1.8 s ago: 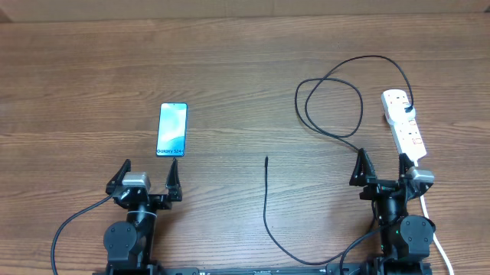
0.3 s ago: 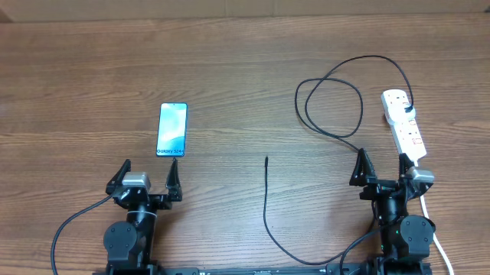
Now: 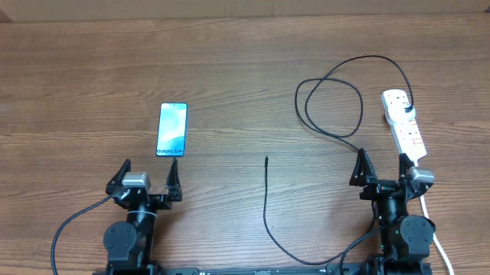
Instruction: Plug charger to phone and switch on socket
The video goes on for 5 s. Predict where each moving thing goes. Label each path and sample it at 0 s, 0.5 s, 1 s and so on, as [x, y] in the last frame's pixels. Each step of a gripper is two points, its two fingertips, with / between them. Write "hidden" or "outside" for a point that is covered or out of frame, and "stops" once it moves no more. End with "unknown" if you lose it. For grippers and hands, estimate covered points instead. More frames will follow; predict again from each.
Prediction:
robot's left gripper: [129, 161]/[170, 161] [129, 161]/[170, 161] [129, 161]/[170, 161] [123, 158]/[167, 159] [120, 128]/[165, 129] [124, 110]/[168, 109] [130, 118]/[171, 117] [141, 125]/[180, 124] [153, 126]/[188, 127] [149, 122]/[185, 122] [150, 119]/[185, 119]

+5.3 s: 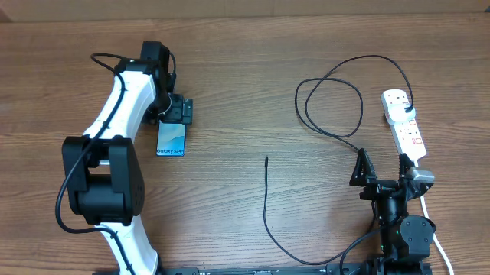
robot's left gripper: [147, 118]/[183, 118] [147, 119]/[182, 119] [148, 126]/[183, 125] [149, 125]/[183, 124] [149, 124]/[183, 124] [151, 128]/[184, 127] [152, 128]/[184, 128] [154, 129]/[183, 128] stops

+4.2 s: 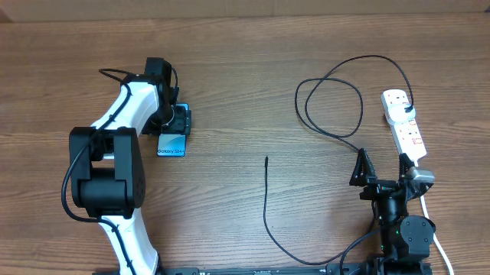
blue-screen smartphone: [173, 130] [173, 130] [174, 130] [174, 130] [174, 130] [174, 130] [174, 130] [174, 130] [173, 130] [172, 125] [175, 113]
robot's left gripper: [156, 129]/[182, 129] [156, 129]/[182, 129] [157, 129]/[181, 129] [157, 129]/[181, 129] [158, 129]/[180, 129] [158, 129]/[179, 129] [158, 129]/[179, 129] [158, 129]/[179, 129] [158, 129]/[179, 129] [157, 123]/[178, 123] [160, 112]/[182, 111]

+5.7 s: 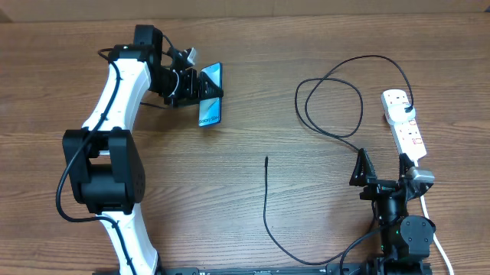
blue-screen smartphone: [211, 95] [220, 74] [223, 70] [221, 65] [211, 62] stops
robot's left gripper: [200, 97]/[215, 92] [217, 81]/[223, 68] [220, 81]/[224, 61] [221, 77]/[221, 53] [213, 74]/[211, 50] stops

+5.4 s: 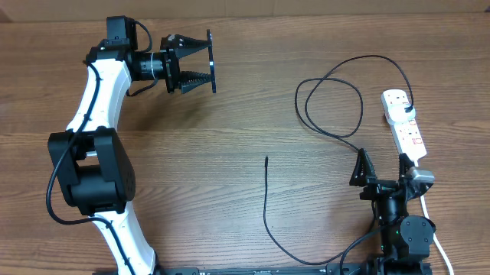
blue-screen smartphone: [211, 62] [211, 62] [211, 62] [212, 62] [216, 64] [217, 64] [221, 61] [228, 62] [230, 62] [228, 63] [216, 76]
robot's left gripper: [213, 74]/[211, 50] [213, 73]/[211, 50] [212, 73]/[211, 50] [212, 74]/[211, 51] [216, 75]/[219, 54] [213, 74]/[218, 53] [221, 73]/[225, 52] [227, 74]/[232, 52] [227, 73]/[232, 51] [226, 73]/[231, 51] [208, 88]/[214, 66]
robot's right gripper: [362, 151]/[400, 155] [356, 153]/[394, 154] [345, 121]/[382, 119] [310, 89]/[322, 86] [277, 84]/[286, 84] [245, 76]/[260, 78] [240, 74]/[262, 77] [237, 78]/[257, 81] [231, 79]/[250, 78] [230, 81]/[248, 81] [238, 75]/[256, 85]

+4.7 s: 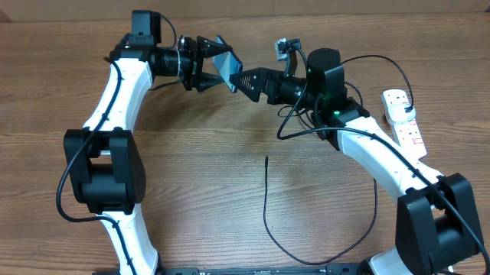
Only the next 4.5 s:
blue-screen smartphone: [227, 64] [209, 84] [202, 96] [204, 107] [214, 112] [218, 112] [221, 110] [223, 109] stops
robot's left gripper: [221, 75]/[226, 53] [205, 94]/[211, 72] [199, 105]/[205, 83] [204, 118]/[212, 96] [213, 123]/[222, 102] [219, 124]/[229, 104] [222, 122]/[232, 101] [224, 122]/[235, 101] [223, 122]/[234, 101] [221, 127]/[239, 94]
robot's right gripper: [234, 78]/[252, 80] [244, 78]/[262, 96] [229, 89]/[249, 106] [217, 107]/[239, 120] [216, 112]/[237, 122] [220, 114]/[238, 123] [224, 115]/[236, 122] [224, 117]/[233, 121] [229, 118]/[230, 119] [229, 117]/[229, 117]

